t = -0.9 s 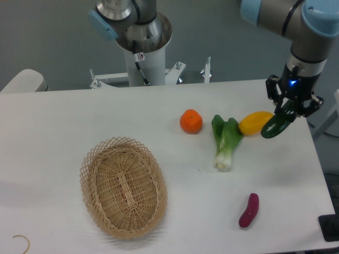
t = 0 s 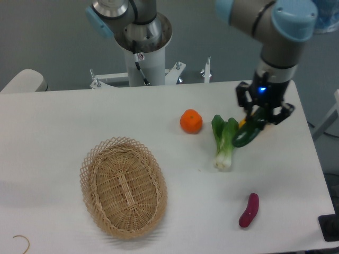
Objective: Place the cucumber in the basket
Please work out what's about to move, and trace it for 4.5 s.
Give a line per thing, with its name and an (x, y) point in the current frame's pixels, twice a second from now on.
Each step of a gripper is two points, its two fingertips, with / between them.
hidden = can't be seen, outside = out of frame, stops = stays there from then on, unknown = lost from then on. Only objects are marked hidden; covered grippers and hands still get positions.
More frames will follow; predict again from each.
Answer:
dark green cucumber: (250, 129) (205, 145) (160, 161) (124, 175) (122, 183) (121, 190) (120, 189) stops
gripper: (262, 126)/(253, 121) (204, 132)/(196, 128) (152, 156)/(144, 153) (133, 171)/(125, 168) (127, 182)/(119, 180) (132, 185)/(112, 179) (150, 188)/(120, 180) (207, 173)/(175, 165) (261, 134)/(231, 118) (284, 117)/(254, 101)

